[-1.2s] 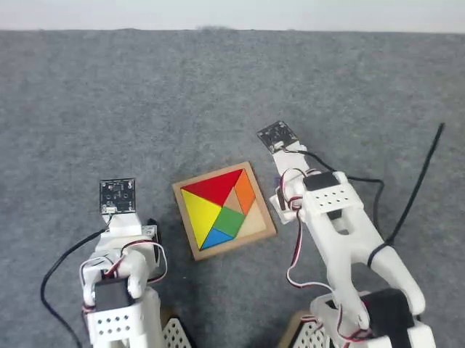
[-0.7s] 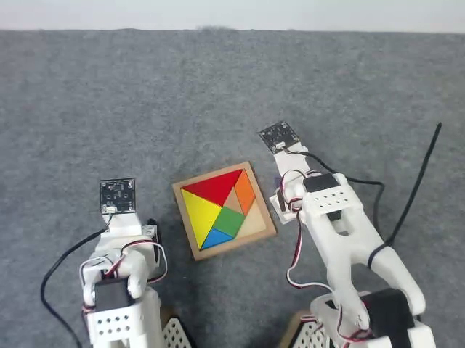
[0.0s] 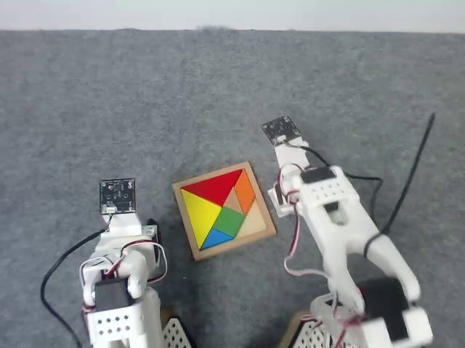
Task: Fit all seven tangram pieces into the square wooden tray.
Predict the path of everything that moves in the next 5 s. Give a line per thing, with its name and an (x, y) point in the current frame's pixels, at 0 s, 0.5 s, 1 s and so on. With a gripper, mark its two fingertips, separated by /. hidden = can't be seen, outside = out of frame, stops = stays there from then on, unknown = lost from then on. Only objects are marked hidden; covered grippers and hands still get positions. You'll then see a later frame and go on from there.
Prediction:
purple triangle tangram piece: hidden hidden hidden (293, 194) (294, 194) (295, 194) (298, 195) (301, 197) (296, 199) (259, 205) (258, 214)
right gripper: (279, 194)/(303, 186) (280, 196)/(302, 189) (281, 197)/(303, 189) (284, 197)/(303, 190) (285, 197)/(303, 190) (286, 197)/(304, 191) (289, 199)/(307, 192) (292, 200)/(310, 193) (287, 203)/(305, 195) (253, 212)/(267, 199) (248, 216)/(267, 210)

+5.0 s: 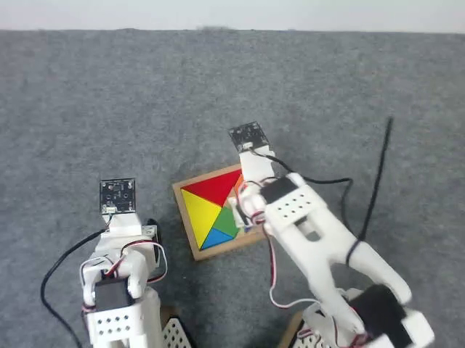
purple triangle tangram piece: (258, 214) (255, 217) (253, 219) stops
right gripper: (248, 216)/(267, 210) (247, 216)/(265, 214) (245, 217)/(263, 218) (243, 216)/(262, 218) (242, 214)/(263, 215) (253, 193)/(265, 191) (265, 198)/(272, 195) (304, 221)/(312, 219) (321, 232)/(329, 231) stops

